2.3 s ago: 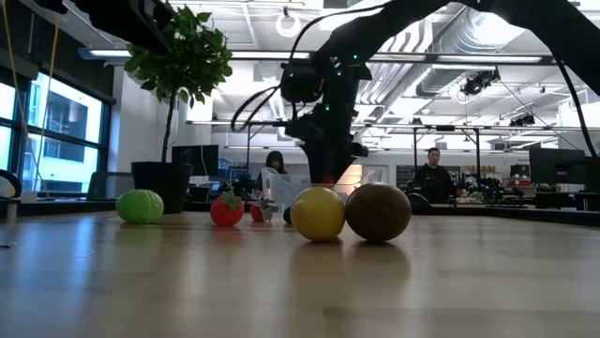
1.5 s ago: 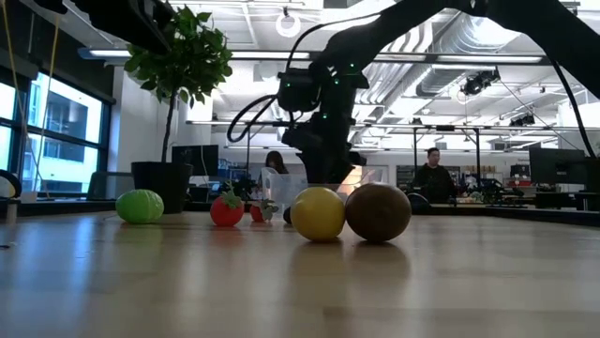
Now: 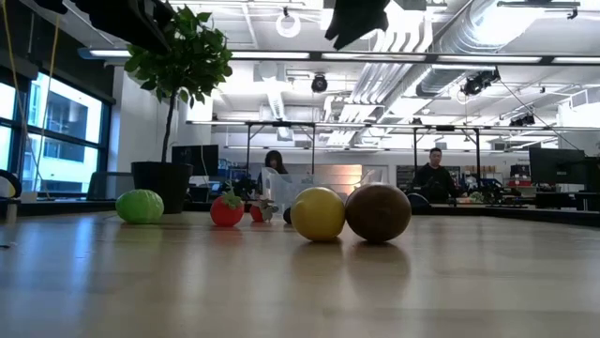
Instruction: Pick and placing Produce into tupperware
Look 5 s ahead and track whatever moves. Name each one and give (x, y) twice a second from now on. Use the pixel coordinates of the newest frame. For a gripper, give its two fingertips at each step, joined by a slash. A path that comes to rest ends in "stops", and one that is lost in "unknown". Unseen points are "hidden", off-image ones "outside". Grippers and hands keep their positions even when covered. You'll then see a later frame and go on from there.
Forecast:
robot's right gripper: (329, 39)/(336, 48) (386, 69)/(390, 82) (412, 168)/(418, 173) (404, 207)/(407, 203) (386, 218)/(394, 216) (385, 219)/(395, 219) (386, 220)/(395, 219) (386, 220)/(392, 220) (385, 217)/(390, 218) (375, 197)/(378, 200) (336, 125)/(341, 128)

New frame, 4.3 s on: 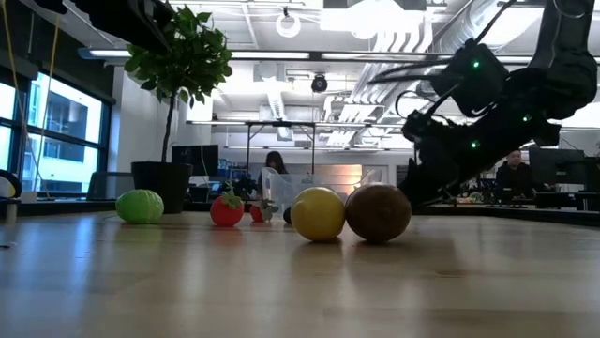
robot's right gripper: (380, 211)/(384, 213) (357, 146)/(360, 151) (320, 145)/(324, 148) (309, 190)/(314, 192) (308, 196)/(313, 198) (305, 201)/(312, 204) (300, 169)/(306, 174) (329, 112)/(334, 119) (378, 147)/(379, 153) (394, 197)/(397, 200) (387, 218)/(391, 219)

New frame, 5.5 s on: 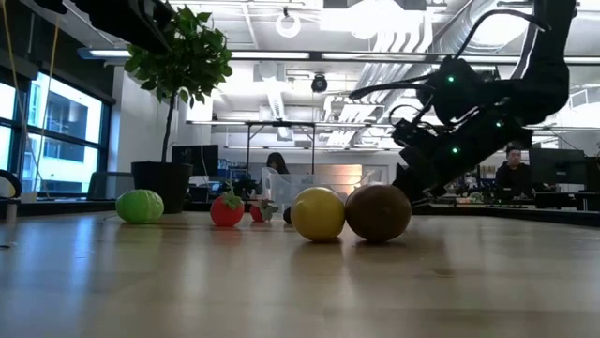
robot's right gripper: (373, 211)/(378, 213) (370, 211)/(374, 213) (374, 216)/(377, 217) (374, 217)/(377, 218) (367, 225)/(371, 225) (375, 234)/(378, 234) (379, 236)/(383, 237) (384, 234)/(386, 235) (381, 231)/(383, 231) (376, 227)/(379, 227) (374, 225)/(379, 226)

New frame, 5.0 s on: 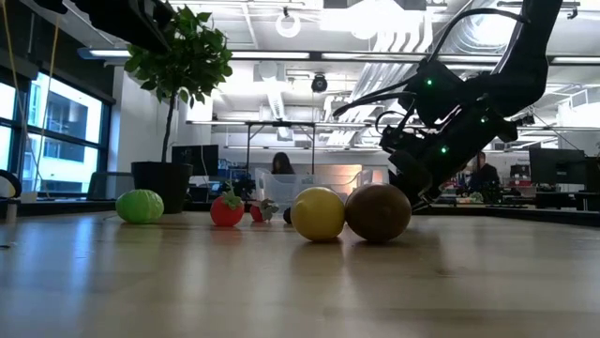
robot's right gripper: (374, 225)/(379, 226) (375, 225)/(379, 225) (376, 225)/(379, 225) (374, 222)/(376, 222) (358, 158)/(360, 160) (338, 137)/(340, 138) (332, 193)/(335, 194) (331, 199)/(334, 200) (325, 192)/(330, 195) (325, 120)/(328, 125) (356, 110)/(356, 116)

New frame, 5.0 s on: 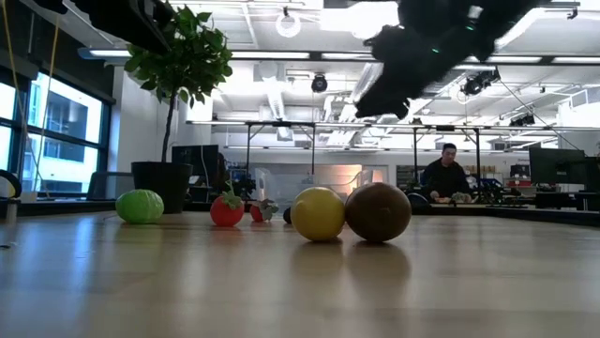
robot's right gripper: (356, 110)/(356, 116) (382, 151)/(379, 153) (374, 185)/(368, 184) (368, 206)/(362, 204) (364, 216)/(359, 214) (357, 225)/(354, 222) (361, 229)/(359, 228) (362, 231)/(361, 230) (361, 230)/(361, 230) (338, 168)/(337, 171) (312, 64)/(314, 69)

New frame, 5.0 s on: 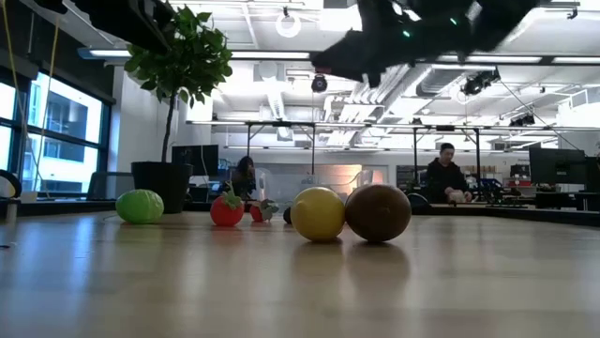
small dark red toy fruit: (322, 66) (325, 128) hidden hidden hidden hidden hidden hidden hidden hidden hidden
robot's right gripper: (312, 64)/(314, 69) (314, 135)/(319, 137) (332, 190)/(338, 192) (334, 202)/(340, 203) (333, 202)/(340, 203) (319, 167)/(326, 170) (315, 88)/(318, 94) (356, 125)/(355, 130) (366, 185)/(365, 185) (347, 203)/(349, 202) (348, 203)/(351, 202)

